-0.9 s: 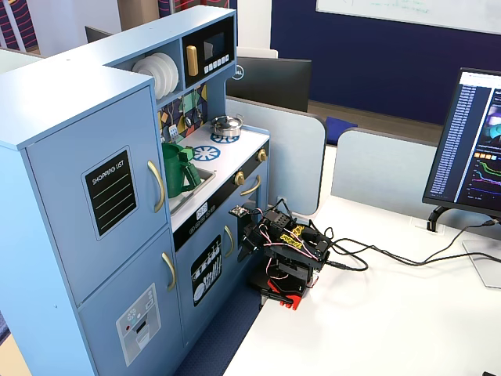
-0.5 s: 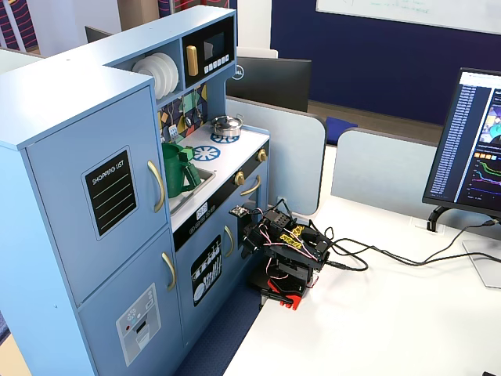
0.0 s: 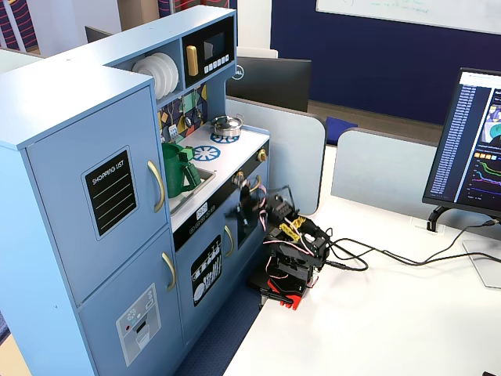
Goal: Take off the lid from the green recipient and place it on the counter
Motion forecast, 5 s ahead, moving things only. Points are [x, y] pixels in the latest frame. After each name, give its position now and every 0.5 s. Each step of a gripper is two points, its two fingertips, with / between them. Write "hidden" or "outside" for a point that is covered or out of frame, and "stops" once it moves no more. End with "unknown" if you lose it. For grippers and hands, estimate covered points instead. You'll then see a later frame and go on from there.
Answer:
green lid: [172, 151] [172, 151] [172, 151] [172, 151] [177, 145] [182, 137] [188, 130] [210, 133] [218, 150] [218, 156] [218, 156]
black robot gripper: [225, 215]/[228, 212] [198, 174]/[211, 162] [186, 165]/[201, 148] [176, 167]/[192, 150] [181, 160]/[194, 145] [188, 150]/[200, 139] [196, 141]/[205, 133] [216, 144]/[225, 138] [222, 159]/[232, 154] [219, 164]/[235, 156] [228, 174]/[243, 162]

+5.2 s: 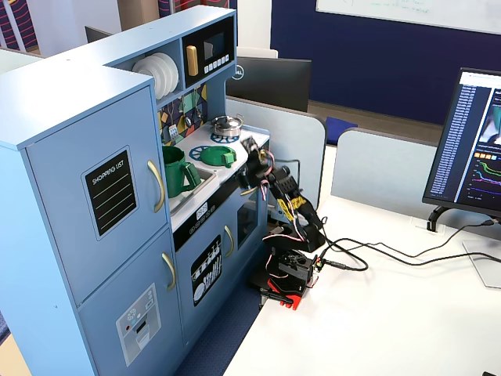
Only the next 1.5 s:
black robot gripper: [233, 179]/[247, 166] [217, 232]/[227, 221] [229, 250]/[232, 245] [248, 252]/[250, 250]

